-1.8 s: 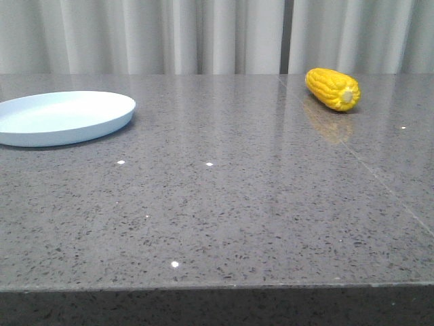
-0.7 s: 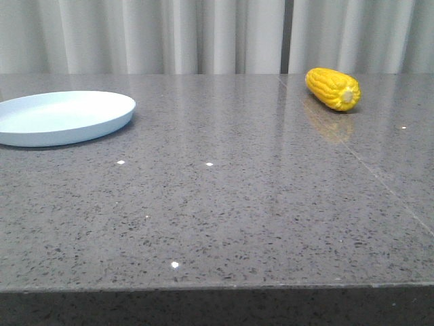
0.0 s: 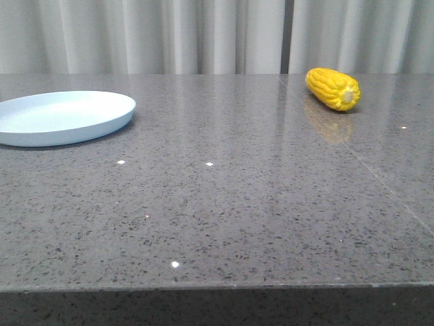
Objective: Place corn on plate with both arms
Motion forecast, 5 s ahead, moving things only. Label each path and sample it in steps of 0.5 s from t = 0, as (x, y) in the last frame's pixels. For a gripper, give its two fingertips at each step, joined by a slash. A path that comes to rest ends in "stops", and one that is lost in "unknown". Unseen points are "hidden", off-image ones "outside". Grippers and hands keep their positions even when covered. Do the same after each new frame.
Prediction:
light blue plate: (60, 118) (60, 118) (60, 118) (60, 118) (60, 118) (60, 118) (131, 77) (205, 98) (228, 121) stops
robot's left gripper: outside outside outside outside outside/(0, 100) outside (55, 54)/(56, 54) (164, 90)/(164, 90) (157, 102)/(170, 97) outside outside

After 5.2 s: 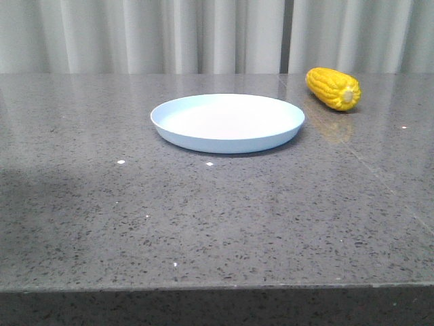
yellow corn cob: (332, 89) (333, 89) (333, 88) (322, 59) (293, 13) (258, 62) (224, 111) (222, 110) stops
robot's right gripper: outside (354, 11)/(400, 14) (319, 83)/(355, 85) (325, 77)/(350, 79) (261, 14)/(291, 22) (224, 78)/(255, 90) (212, 95)/(257, 114) (302, 14)/(355, 20) outside outside outside

